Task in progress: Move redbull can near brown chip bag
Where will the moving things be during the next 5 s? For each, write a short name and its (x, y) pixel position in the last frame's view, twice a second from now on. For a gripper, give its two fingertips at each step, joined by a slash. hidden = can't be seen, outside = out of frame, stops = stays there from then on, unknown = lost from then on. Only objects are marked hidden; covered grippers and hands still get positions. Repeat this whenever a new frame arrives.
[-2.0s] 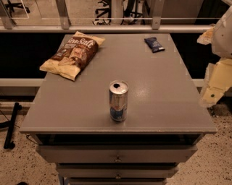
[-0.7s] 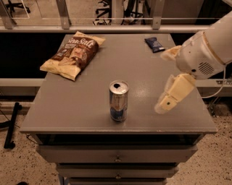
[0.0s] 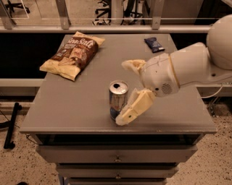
Red Bull can: (119, 101) (119, 101) (119, 101) (118, 100) (126, 87) (135, 74) (136, 71) (123, 62) (108, 53) (94, 47) (86, 45)
robot gripper with yellow fingers: (119, 122)/(124, 64) (110, 126)/(116, 71) (109, 122)/(115, 77) (107, 107)/(112, 87) (115, 90)/(120, 76) (124, 76)/(129, 62) (124, 73)/(130, 59) (112, 64)/(117, 50) (98, 54)/(103, 42) (85, 48)/(90, 37) (78, 45)/(82, 35)

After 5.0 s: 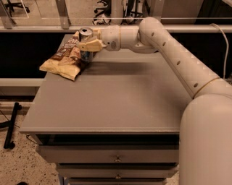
Red Bull can: (86, 45) (93, 47) (100, 48) (107, 48) (115, 49) (109, 49) (103, 49) (98, 53) (94, 53) stops
robot gripper with yellow fingers: (78, 45)/(82, 35) (84, 48)/(88, 38) (91, 50)/(94, 39) (99, 51)/(101, 40) (106, 52)/(108, 40) (100, 51)/(103, 40) (94, 51)/(97, 40) (89, 54)/(92, 44) (85, 55)/(88, 44) (85, 56)/(89, 43) (86, 60)/(91, 41)

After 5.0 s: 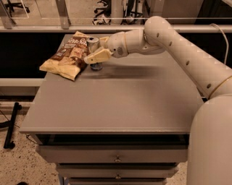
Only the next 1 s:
robot gripper with yellow fingers: (86, 60)/(91, 41) (95, 66)/(104, 37) (107, 66)/(119, 35)

